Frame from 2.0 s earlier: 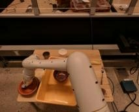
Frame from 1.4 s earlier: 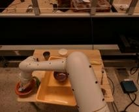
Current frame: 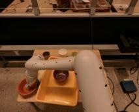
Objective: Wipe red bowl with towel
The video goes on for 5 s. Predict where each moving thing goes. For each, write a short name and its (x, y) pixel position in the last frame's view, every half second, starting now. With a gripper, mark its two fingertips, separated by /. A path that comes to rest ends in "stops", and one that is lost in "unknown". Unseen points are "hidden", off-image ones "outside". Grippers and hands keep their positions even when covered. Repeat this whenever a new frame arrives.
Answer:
red bowl: (27, 88) (28, 87) (26, 87) (26, 87) (26, 86) (26, 86) (28, 87) (27, 83) (25, 83) stops
small blue and white towel: (27, 86) (23, 85) (20, 87) (23, 86) (25, 86) (28, 85) (26, 83) (19, 83) (17, 88) (23, 89) (25, 86)
robot's right gripper: (29, 85)/(26, 82) (25, 84)/(22, 81) (22, 86)/(19, 83) (23, 90)/(19, 87) (28, 89)/(26, 86) (30, 84)/(27, 81) (28, 83)/(25, 79) (21, 83)/(18, 80) (19, 87)/(16, 84) (24, 89)/(21, 86) (27, 87)/(24, 84)

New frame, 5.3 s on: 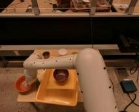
small blue and white towel: (26, 84) (24, 83) (22, 82) (19, 82) (17, 85) (16, 87) (18, 88) (23, 88) (25, 85) (25, 83) (22, 82)
robot's right gripper: (28, 84)/(26, 81) (27, 82)/(24, 78) (24, 81)/(21, 78) (20, 81)/(17, 78) (16, 84)/(13, 81) (18, 86)/(14, 83) (20, 87)/(16, 84) (24, 87)/(21, 84) (27, 85)/(24, 81) (27, 82)/(24, 79) (24, 82)/(21, 78)

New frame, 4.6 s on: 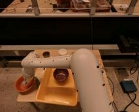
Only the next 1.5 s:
small blue and white towel: (25, 82) (22, 82) (19, 82) (16, 87)
robot's right gripper: (26, 82)/(23, 79) (23, 81)/(20, 78) (21, 82)/(18, 79) (18, 86)/(15, 83)

